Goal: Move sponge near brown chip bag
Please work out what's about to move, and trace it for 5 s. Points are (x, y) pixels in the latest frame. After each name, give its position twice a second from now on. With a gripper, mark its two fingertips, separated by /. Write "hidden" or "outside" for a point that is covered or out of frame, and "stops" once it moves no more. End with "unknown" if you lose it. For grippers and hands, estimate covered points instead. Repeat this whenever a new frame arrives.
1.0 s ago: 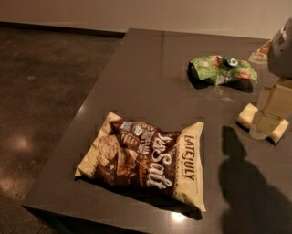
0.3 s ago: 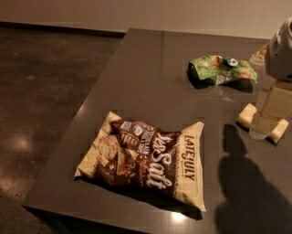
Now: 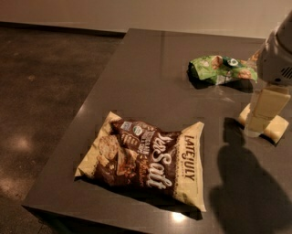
yellow sponge: (263, 123) (263, 123) (263, 123) (263, 123) (263, 123) (263, 123) (257, 123) (247, 123) (238, 123) (211, 122) (197, 122)
brown chip bag: (145, 159) (145, 159) (145, 159) (145, 159) (145, 159) (145, 159) (145, 159) (145, 159) (145, 159) (138, 160) (132, 160)
robot gripper: (251, 135)/(248, 64) (249, 132)/(254, 73) (250, 131)/(259, 82) (252, 136)/(262, 90) (252, 141)/(264, 98) (251, 142)/(261, 103) (244, 139)/(253, 107) (235, 135)/(241, 111) (226, 131)/(230, 115) (202, 131)/(205, 114) (190, 131)/(192, 113)

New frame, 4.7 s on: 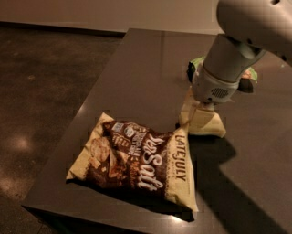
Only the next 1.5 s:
yellow sponge: (202, 122) (195, 121) (188, 121) (183, 120)
brown chip bag: (136, 160) (130, 161) (124, 161) (120, 162)
robot gripper: (194, 131)/(196, 114) (188, 131)/(190, 113) (181, 130)/(183, 113) (177, 130)/(179, 112)

